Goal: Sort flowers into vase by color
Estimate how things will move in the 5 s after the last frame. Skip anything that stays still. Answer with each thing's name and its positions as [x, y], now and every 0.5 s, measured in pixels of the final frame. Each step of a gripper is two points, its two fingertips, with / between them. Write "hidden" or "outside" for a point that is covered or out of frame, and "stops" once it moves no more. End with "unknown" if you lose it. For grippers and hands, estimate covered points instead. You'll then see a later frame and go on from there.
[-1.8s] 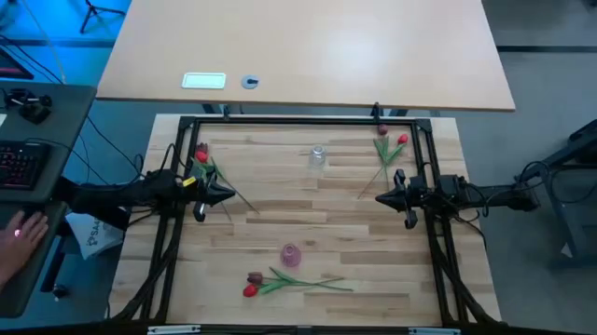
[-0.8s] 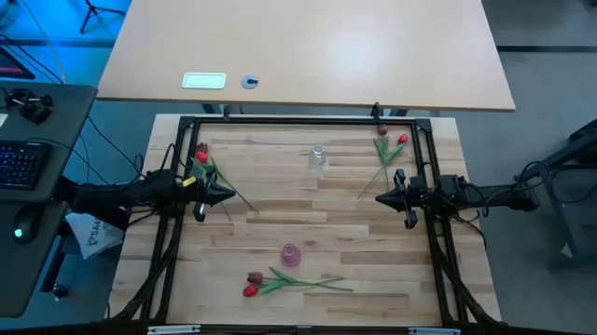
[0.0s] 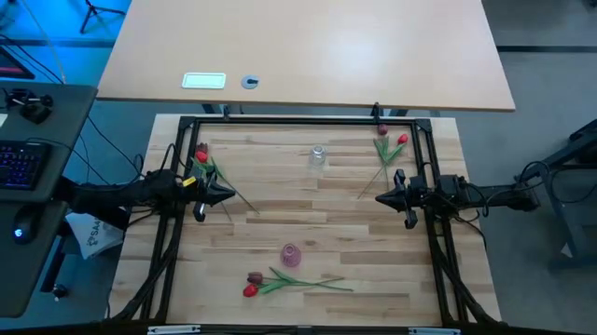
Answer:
red tulip: [388, 160] [388, 160] [388, 160] [388, 160] [388, 160] [388, 160] [388, 160] [389, 162] [390, 156] [388, 144] [368, 138]
robot's right gripper: [376, 199]/[376, 199] [376, 199]/[376, 199] [376, 199]/[376, 199] [407, 157]/[407, 157] [395, 119]/[395, 119] [379, 152]/[379, 152] [383, 161]/[389, 164] [390, 152]/[397, 156] [392, 155]/[398, 159] [391, 150]/[392, 150] [360, 129]/[360, 129]

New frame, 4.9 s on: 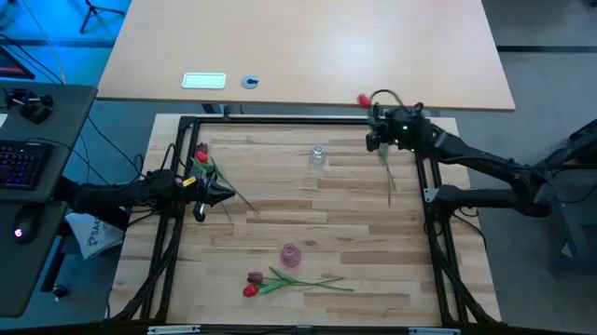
red tulip: [377, 134] [334, 155] [315, 127] [331, 95] [326, 97] [319, 109] [317, 124] [318, 117] stops
robot's right gripper: [369, 126]/[369, 126] [328, 156]/[328, 156] [313, 124]/[313, 124] [328, 92]/[328, 92] [324, 95]/[324, 95] [316, 108]/[316, 107] [315, 117]/[317, 112] [328, 134]/[332, 125] [341, 170]/[341, 164] [352, 226]/[347, 218] [344, 253]/[341, 242]

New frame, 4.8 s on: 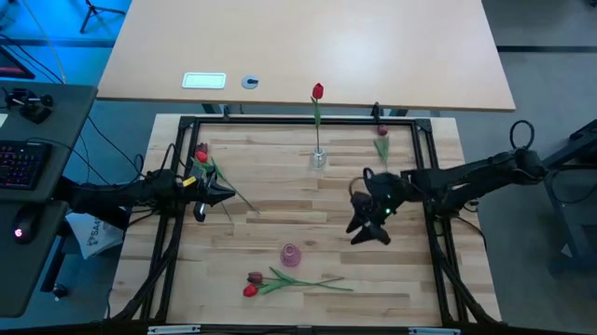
red tulip: [287, 287] [287, 287] [287, 287] [287, 287] [287, 287] [288, 286] [288, 286] [285, 285] [287, 283] [314, 265] [335, 219]
purple glass vase: [291, 255] [291, 255] [291, 255] [290, 255] [289, 255] [288, 255] [287, 255] [283, 253] stops
robot's right gripper: [351, 244]/[347, 234] [331, 274]/[330, 263] [306, 303]/[302, 288] [300, 301]/[296, 286] [297, 291]/[295, 280] [296, 285]/[294, 279] [295, 284]/[294, 281] [291, 282]/[291, 281] [290, 272]/[290, 272] [322, 265]/[322, 265] [341, 232]/[341, 232]

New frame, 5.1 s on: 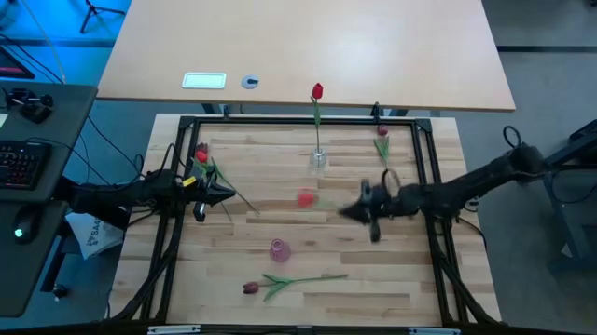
red tulip: [337, 208] [332, 133] [313, 111] [309, 111] [307, 112] [306, 114] [302, 118] [298, 122] stops
robot's left gripper: [235, 193]/[235, 193] [235, 193]/[235, 193] [235, 193]/[235, 193] [235, 193]/[235, 193] [235, 193]/[235, 193] [235, 193]/[235, 193] [235, 193]/[235, 193] [235, 193]/[235, 193] [235, 193]/[235, 193] [235, 190]/[235, 190] [221, 164]/[221, 164]
robot's right gripper: [338, 212]/[338, 212] [332, 143]/[332, 143] [312, 120]/[312, 120] [311, 118]/[311, 118] [310, 119]/[310, 119] [307, 124]/[307, 124] [304, 133]/[306, 128] [307, 141]/[311, 129] [333, 187]/[329, 177] [349, 250]/[345, 239] [329, 235]/[332, 227]

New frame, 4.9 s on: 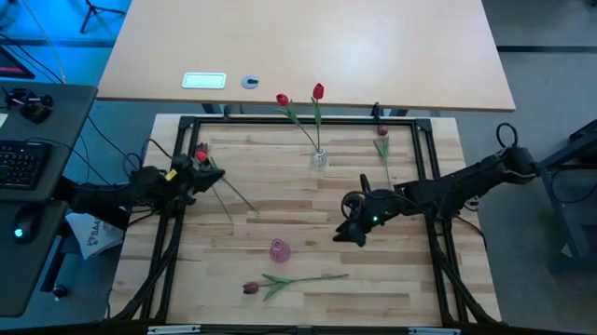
red tulip: [222, 178] [222, 178] [222, 178] [222, 178] [222, 174] [228, 172] [259, 156] [296, 137] [315, 120] [315, 112] [315, 111]
robot's left gripper: [225, 171]/[225, 171] [222, 150]/[220, 153] [218, 155]/[228, 156] [217, 176]/[226, 171] [223, 176]/[230, 170] [226, 173]/[227, 173] [254, 147]/[254, 147] [290, 137]/[290, 137] [320, 116]/[320, 116] stops
robot's right gripper: [333, 240]/[336, 232] [323, 214]/[327, 207] [326, 213]/[329, 205] [332, 218]/[334, 208] [332, 217]/[334, 207] [331, 214]/[333, 204] [328, 206]/[326, 196] [337, 170]/[334, 161] [343, 154]/[340, 144] stops

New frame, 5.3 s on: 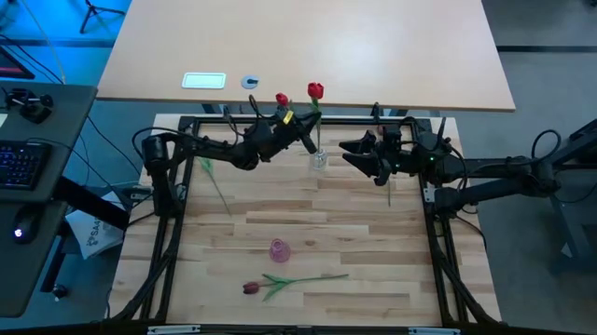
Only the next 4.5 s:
red tulip: [316, 113] [316, 126] [307, 123] stops
dark purple tulip: [384, 158] [384, 158] [384, 158] [384, 158] [384, 158] [382, 157] [375, 163] [348, 193] [315, 212] [300, 204]
robot's left gripper: [320, 112]/[320, 112] [320, 119]/[323, 123] [293, 123]/[301, 134] [264, 165]/[271, 172] [269, 173]/[275, 177] [273, 179]/[277, 185] [243, 152]/[241, 160] [227, 145]/[224, 154] [219, 137]/[215, 146] [215, 131]/[208, 139]
robot's right gripper: [343, 155]/[339, 145] [343, 156]/[339, 146] [343, 157]/[339, 147] [354, 167]/[365, 165] [377, 159]/[390, 158] [375, 160]/[386, 158] [378, 159]/[378, 159] [352, 207]/[352, 207] [309, 215]/[309, 215] [289, 216]/[289, 216]

